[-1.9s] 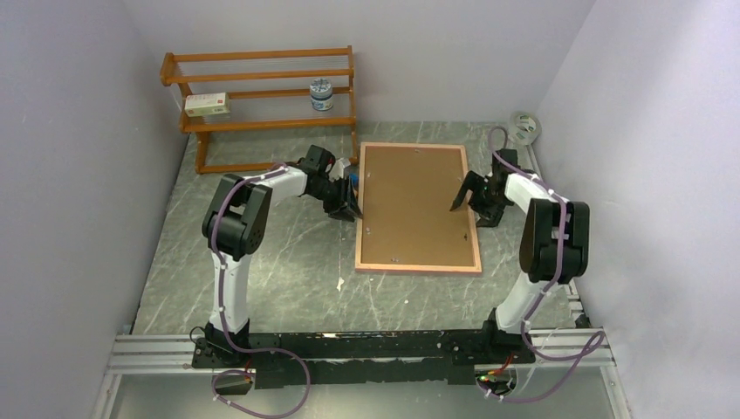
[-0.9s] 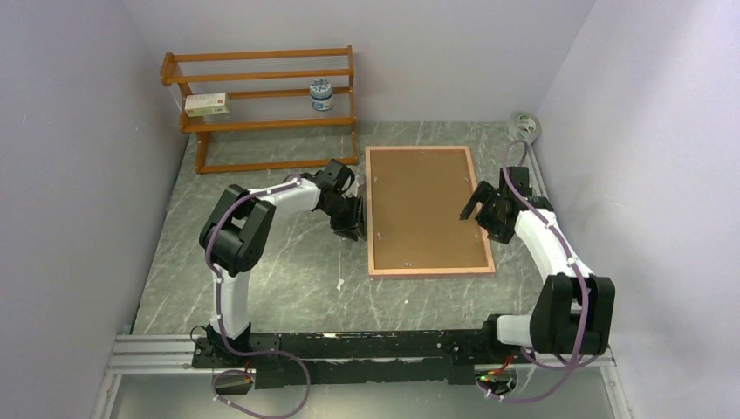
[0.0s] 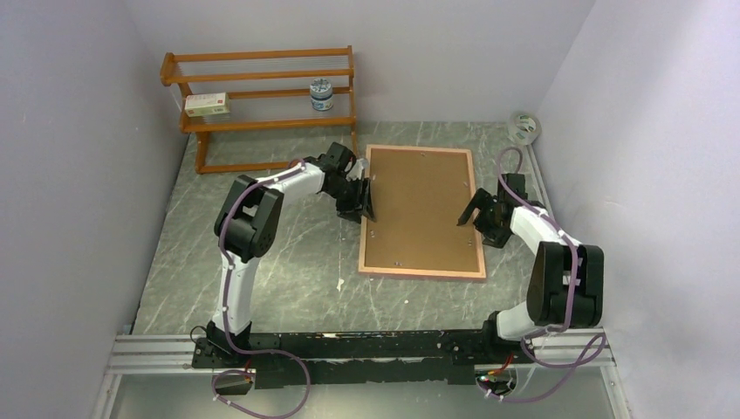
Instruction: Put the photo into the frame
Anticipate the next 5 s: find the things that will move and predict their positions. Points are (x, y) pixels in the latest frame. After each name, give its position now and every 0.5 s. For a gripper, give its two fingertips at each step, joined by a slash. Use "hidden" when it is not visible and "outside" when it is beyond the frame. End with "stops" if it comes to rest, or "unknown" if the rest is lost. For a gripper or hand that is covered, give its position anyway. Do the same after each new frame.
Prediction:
wooden picture frame: (421, 211) (408, 222) stops
robot's left gripper: (362, 222)/(375, 220) (348, 229)/(356, 229) (342, 230)/(357, 229) stops
robot's right gripper: (459, 224)/(482, 241) (445, 242)/(466, 259) (456, 215)/(482, 230) (454, 204)/(475, 213) (456, 204)/(472, 209) (459, 201)/(470, 204) (460, 199)/(468, 201) (456, 197)/(469, 199) (450, 218)/(476, 225) (450, 260)/(471, 268) (454, 263)/(472, 267)

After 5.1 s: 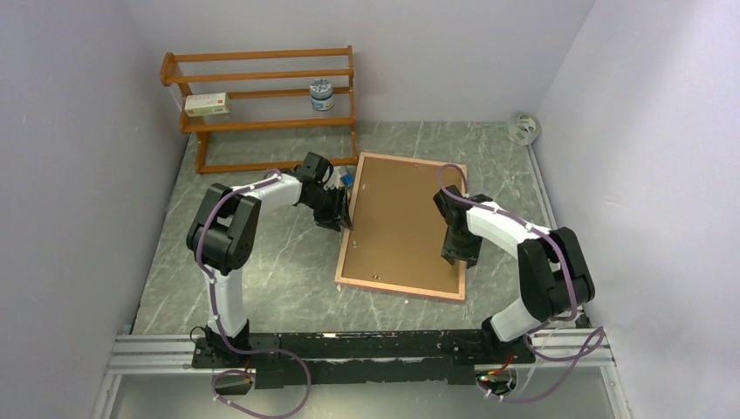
robot's right gripper: (455, 262)/(469, 265) (462, 263)/(468, 264) (460, 261)/(471, 263) (460, 259)/(468, 260) (455, 252)/(469, 253) (449, 252)/(464, 254) (458, 261)/(469, 263) (459, 254)/(466, 255) (453, 250)/(468, 252) (404, 225)/(412, 228) (351, 238)/(355, 240)

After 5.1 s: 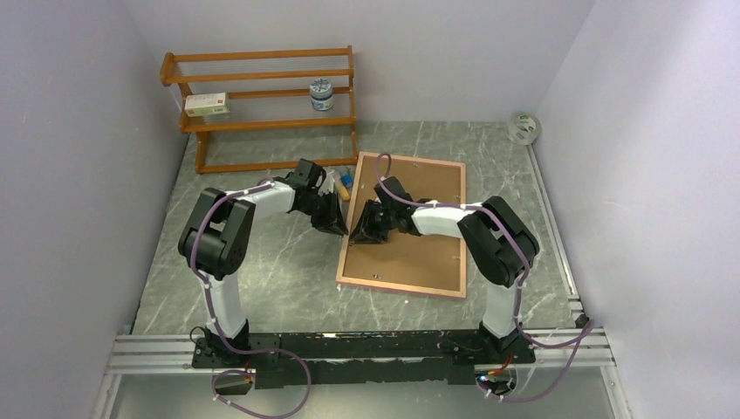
robot's left gripper: (346, 234)/(348, 233) (346, 234)/(347, 233) (347, 235)/(347, 235) (344, 234)/(345, 234) (345, 239)/(345, 238) (349, 249)/(350, 249) (351, 251)/(351, 251) (351, 251)/(351, 251) (352, 256)/(353, 255) stops
robot's right gripper: (350, 239)/(354, 241) (349, 240)/(354, 242) (352, 242)/(354, 243) (350, 242)/(351, 243) (353, 240)/(359, 244) (361, 247)/(367, 252) (354, 249)/(360, 254) (355, 249)/(360, 254) (363, 249)/(368, 253) (356, 254)/(360, 258) (363, 250)/(367, 253)

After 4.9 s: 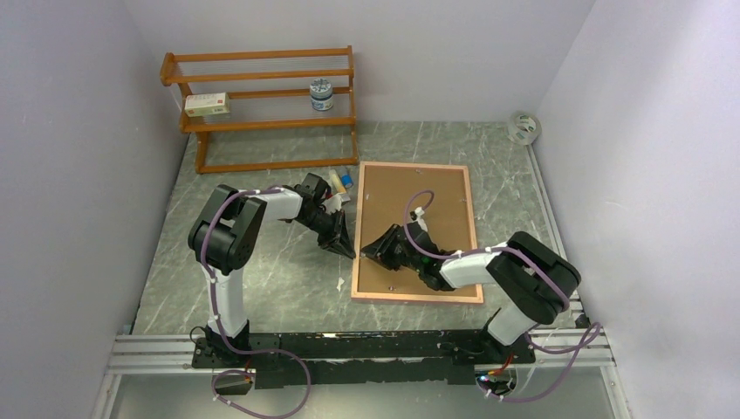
wooden picture frame: (416, 231) (416, 231) (415, 231) (413, 230) (416, 230) (416, 230) (417, 230) (422, 228) (427, 226) stops
robot's left gripper: (354, 257)/(355, 257) (355, 257)/(355, 257) (354, 257)/(355, 257) (352, 255)/(352, 255) (354, 256)/(355, 256) (355, 256)/(355, 256) (354, 258)/(356, 257) (368, 265)/(370, 264) (374, 265)/(377, 263) stops
robot's right gripper: (362, 249)/(366, 253) (362, 255)/(365, 257) (359, 254)/(362, 256) (356, 252)/(359, 254) (361, 251)/(361, 251) (359, 251)/(360, 252) (359, 241)/(364, 244) (383, 247)/(391, 247) (389, 258)/(398, 256) stops

